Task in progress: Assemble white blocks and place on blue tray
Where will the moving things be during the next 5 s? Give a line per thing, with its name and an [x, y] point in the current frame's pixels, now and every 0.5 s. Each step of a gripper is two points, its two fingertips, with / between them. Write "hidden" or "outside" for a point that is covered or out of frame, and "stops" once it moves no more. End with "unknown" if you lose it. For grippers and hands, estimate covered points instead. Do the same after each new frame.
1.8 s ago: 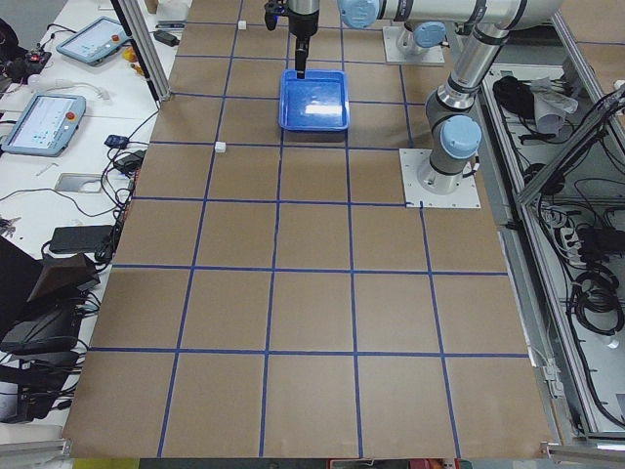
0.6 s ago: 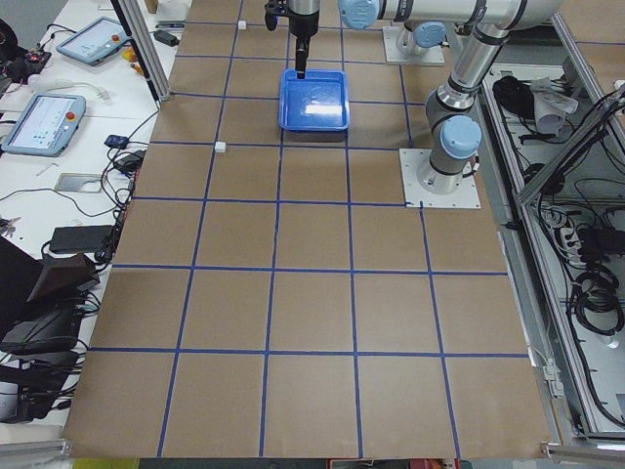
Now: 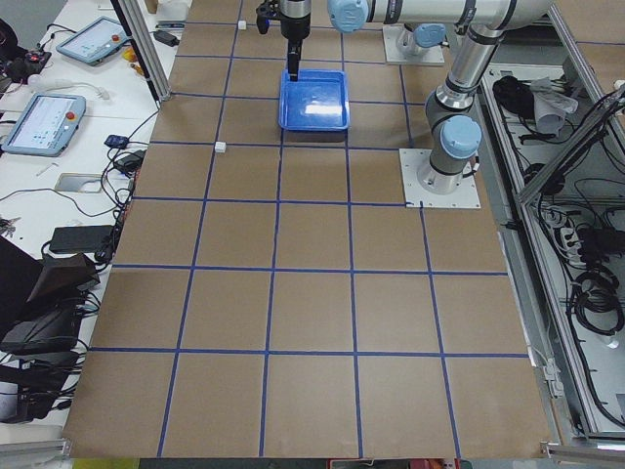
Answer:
white block: [221, 147] [221, 147] [221, 147] [221, 147] [221, 147] [221, 147] [220, 146] [231, 136] [247, 122] [264, 108] [280, 97]
robot's left gripper: [291, 83]/[293, 63] [251, 104]/[254, 84] [225, 133]/[229, 113] [218, 151]/[223, 132] [219, 158]/[224, 140] [218, 158]/[223, 141] [218, 154]/[220, 146] [218, 142]/[220, 135] [236, 127]/[238, 120] [261, 113]/[263, 106] [281, 103]/[282, 95]
robot's right gripper: outside outside outside outside outside outside outside outside outside outside [265, 1]/outside

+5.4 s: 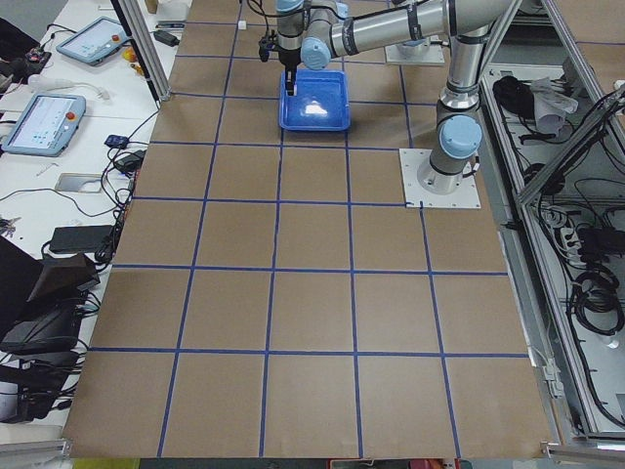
white block: [292, 89] [301, 91] [311, 92] [314, 95] [316, 98] stops
white block: [242, 24] [242, 24] [242, 24] [242, 24] [242, 24] [244, 23] [247, 22] [250, 20] [258, 20] [266, 20] [275, 22]
robot's left gripper: [291, 96]/[292, 89] [303, 94]/[304, 87] [310, 98]/[311, 91] [312, 101]/[312, 95] [315, 104]/[315, 98] [317, 107]/[317, 101] [316, 110]/[316, 104] [315, 111]/[315, 105] [315, 112]/[315, 104] [313, 112]/[314, 96] [310, 109]/[313, 93]
robot's right gripper: [259, 9]/[240, 5] [257, 14]/[238, 11] [251, 20]/[233, 17] [252, 25]/[234, 22] [252, 27]/[235, 25] [248, 26]/[240, 25] [249, 24]/[242, 23] [254, 23]/[246, 23] [260, 25]/[253, 26] [268, 22]/[261, 23] [280, 22]/[272, 23]

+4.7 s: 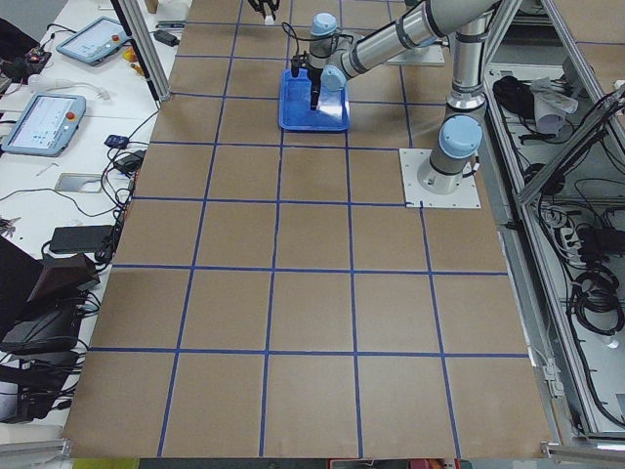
white block: [270, 20] [278, 23] [286, 27] hidden hidden hidden hidden hidden hidden hidden hidden
robot's right gripper: [273, 22]/[266, 22] [283, 23]/[275, 23] [291, 28]/[283, 28] [299, 42]/[291, 42] [306, 56]/[298, 55] [310, 66]/[301, 66] [312, 78]/[304, 78] [312, 85]/[304, 85] [315, 90]/[307, 90] [317, 92]/[308, 92] [318, 96]/[310, 96]

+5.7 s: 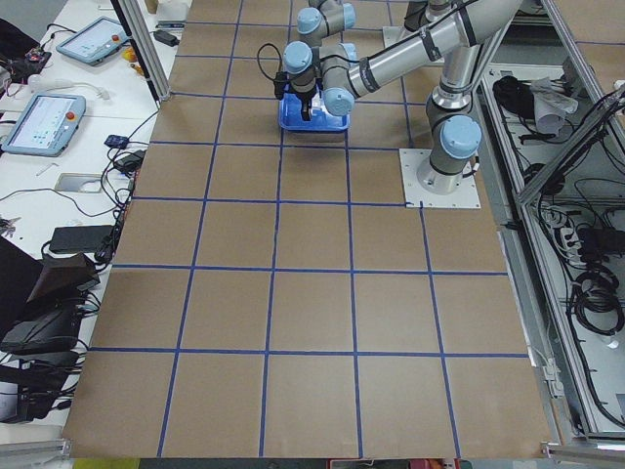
robot's left gripper: [308, 119]/[310, 95] [310, 120]/[312, 96] [310, 120]/[312, 97] [310, 120]/[312, 97] [307, 115]/[309, 92] [296, 95]/[300, 72] [290, 88]/[295, 68] [284, 86]/[289, 67] stops
robot's right gripper: [321, 99]/[313, 99] [321, 99]/[313, 99] [321, 99]/[313, 99] [324, 98]/[310, 98] [321, 94]/[305, 93] [316, 70]/[297, 66] [306, 44]/[294, 33] [301, 17]/[299, 4] outside outside outside

